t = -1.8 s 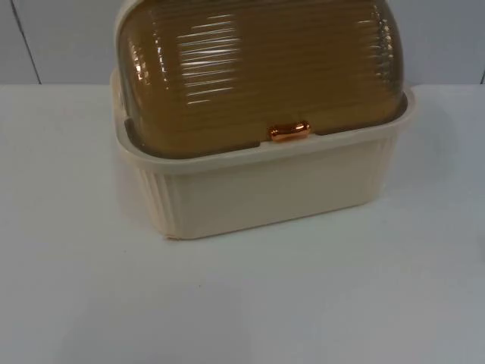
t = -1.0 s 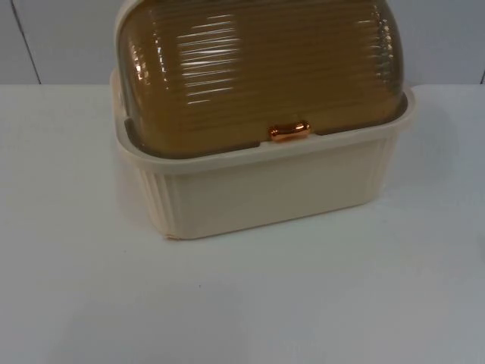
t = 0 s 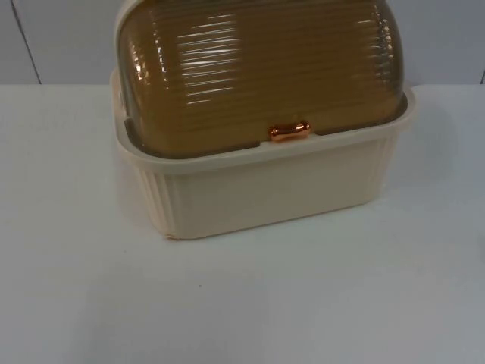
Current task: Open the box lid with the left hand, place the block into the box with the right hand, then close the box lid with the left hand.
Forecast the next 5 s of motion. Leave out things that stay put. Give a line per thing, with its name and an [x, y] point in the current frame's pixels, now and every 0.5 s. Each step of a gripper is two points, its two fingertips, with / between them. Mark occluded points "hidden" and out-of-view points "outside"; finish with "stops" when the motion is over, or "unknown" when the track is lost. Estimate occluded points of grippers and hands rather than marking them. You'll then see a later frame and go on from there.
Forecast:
left gripper: outside outside outside outside [231, 49]/[186, 4] [256, 90]/[221, 26] [286, 141]/[264, 53] [305, 163]/[294, 91] [305, 151]/[302, 130] [302, 146]/[300, 137] [292, 139]/[291, 130]

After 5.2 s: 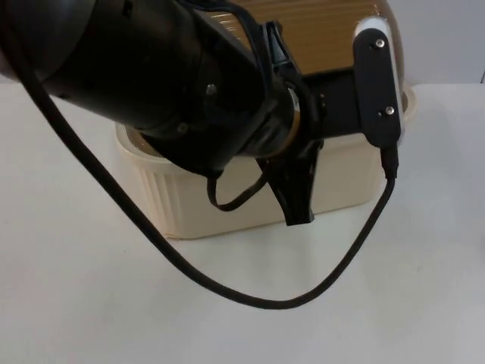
translucent amber box lid: [260, 72] [260, 72] [260, 69] [260, 57] [259, 38] [258, 23] stops
left gripper: [289, 136]/[287, 127] [288, 143]/[286, 134] [282, 140]/[280, 130] [275, 113]/[273, 104] [273, 65]/[271, 56] [269, 24]/[267, 15] [255, 9]/[253, 2] [284, 6]/[280, 0] outside outside outside

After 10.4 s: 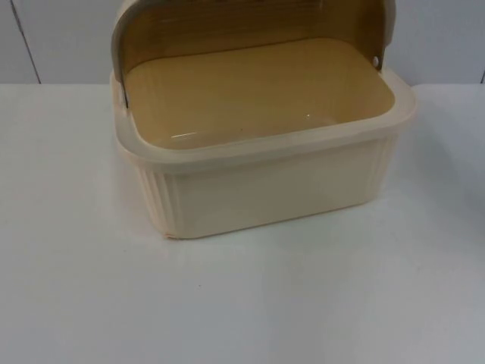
red block: hidden hidden [365, 15] [339, 37] [323, 76] [307, 99] [279, 110] [251, 121] stops
right gripper: outside outside [353, 19]/[365, 2] [325, 45]/[339, 22] [298, 81]/[314, 51] outside outside outside outside outside outside

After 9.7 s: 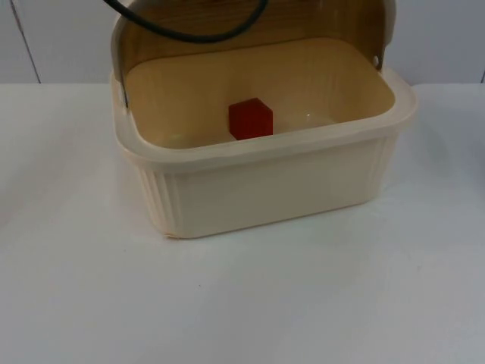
translucent amber box lid: [255, 26] [255, 26] [256, 23] [257, 20] [259, 19] [260, 55] [260, 67] [260, 71] stops

